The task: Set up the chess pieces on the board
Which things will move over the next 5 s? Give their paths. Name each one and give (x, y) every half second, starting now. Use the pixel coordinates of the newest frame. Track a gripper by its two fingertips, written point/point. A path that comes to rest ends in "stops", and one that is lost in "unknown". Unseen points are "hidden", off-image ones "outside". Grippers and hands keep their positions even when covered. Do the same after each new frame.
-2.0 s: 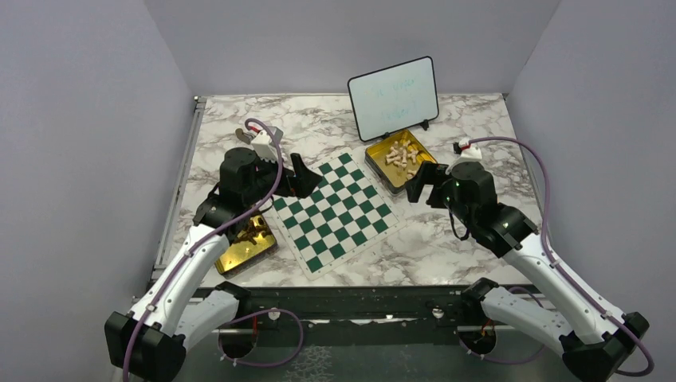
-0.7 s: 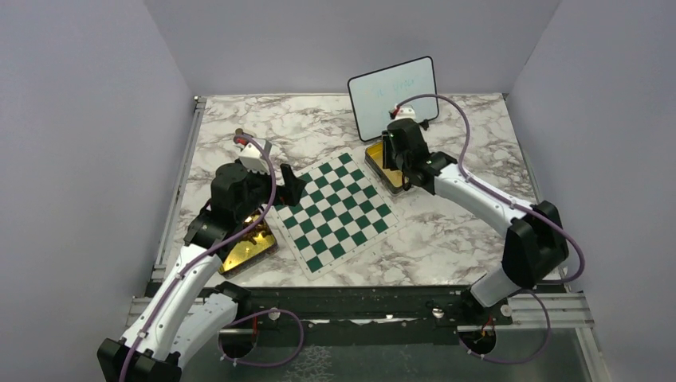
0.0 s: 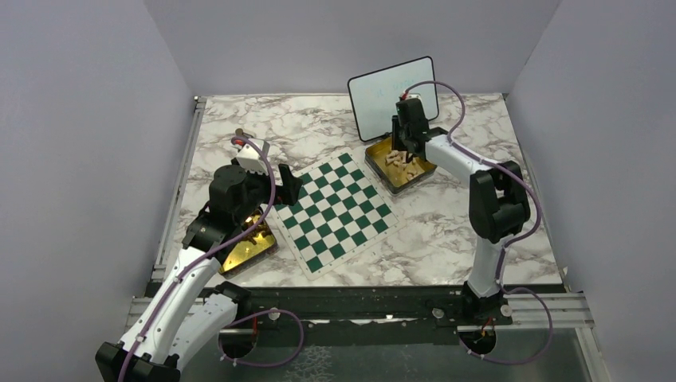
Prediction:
cream chess piece: (406, 157) (406, 157) (406, 157) (406, 154) (407, 150) (393, 147) hidden hidden hidden hidden hidden
robot's right gripper: (396, 143)/(404, 143) (396, 148)/(404, 147) (398, 149)/(403, 149) (401, 149)/(404, 148) (403, 138)/(406, 138) (380, 135)/(383, 135) (340, 151)/(342, 150) (327, 156)/(329, 155) (326, 162)/(329, 161) stops

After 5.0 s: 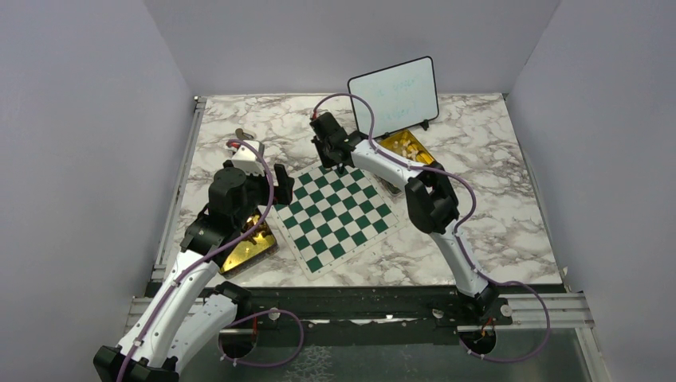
robot's right gripper: (325, 163)/(328, 162) (324, 163)/(327, 163) (324, 163)/(326, 162) (322, 164)/(328, 162) (319, 166)/(332, 161) (328, 149)/(342, 144) (380, 162)/(389, 159) (399, 159)/(408, 156) (396, 162)/(405, 160) stops

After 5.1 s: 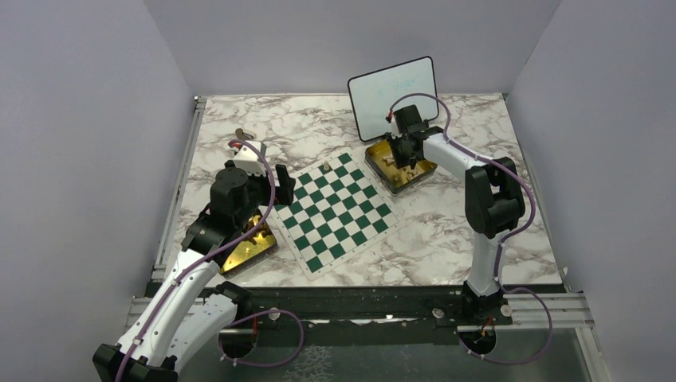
cream chess piece: (404, 168) (404, 168) (403, 165) (393, 157) (365, 154) (346, 156) (342, 159) (339, 161) stops
robot's right gripper: (398, 166)/(402, 164) (399, 165)/(401, 164) (401, 164)/(402, 163) (398, 151)/(400, 151) (359, 148)/(361, 147) (343, 150)/(345, 150) (342, 156)/(344, 156) (339, 160)/(341, 160) stops

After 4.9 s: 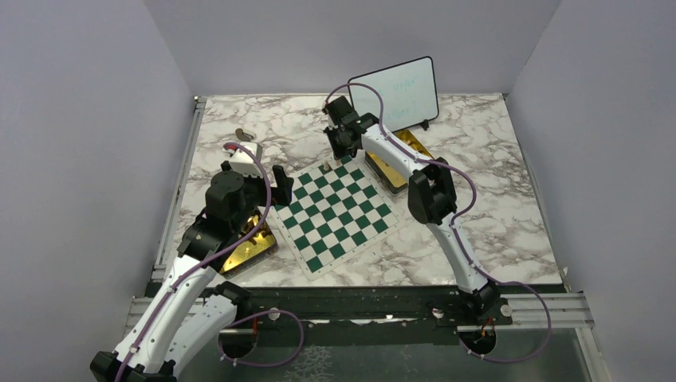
robot's right gripper: (335, 159)/(337, 158) (334, 159)/(335, 158) (332, 160)/(333, 159) (330, 160)/(335, 159) (328, 157)/(335, 155) (342, 139)/(349, 136) (384, 147)/(391, 145) (393, 136)/(400, 135) stops

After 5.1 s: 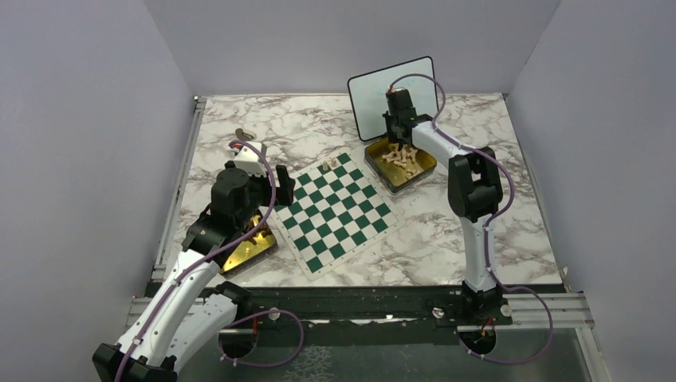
cream chess piece: (394, 147) (394, 141) (384, 142) hidden hidden hidden hidden hidden hidden (338, 167) (338, 167)
robot's right gripper: (395, 138)/(397, 138) (393, 128)/(395, 128) (367, 146)/(369, 145) (342, 163)/(344, 162) (342, 167)/(344, 166) (340, 166)/(342, 165) (339, 166)/(341, 166) (339, 168)/(341, 167) (335, 164)/(340, 162) (340, 157)/(346, 155) (377, 149)/(384, 147)

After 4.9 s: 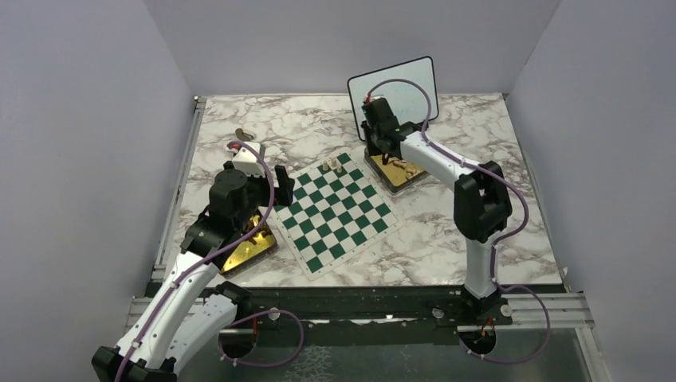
robot's right gripper: (373, 149)/(379, 147) (399, 138)/(405, 137) (399, 141)/(405, 141) (400, 141)/(406, 141) (400, 141)/(406, 141) (402, 144)/(405, 143) (402, 144)/(405, 143) (401, 132)/(404, 132) (385, 142)/(387, 142) (342, 162)/(344, 161) (332, 175)/(334, 174)

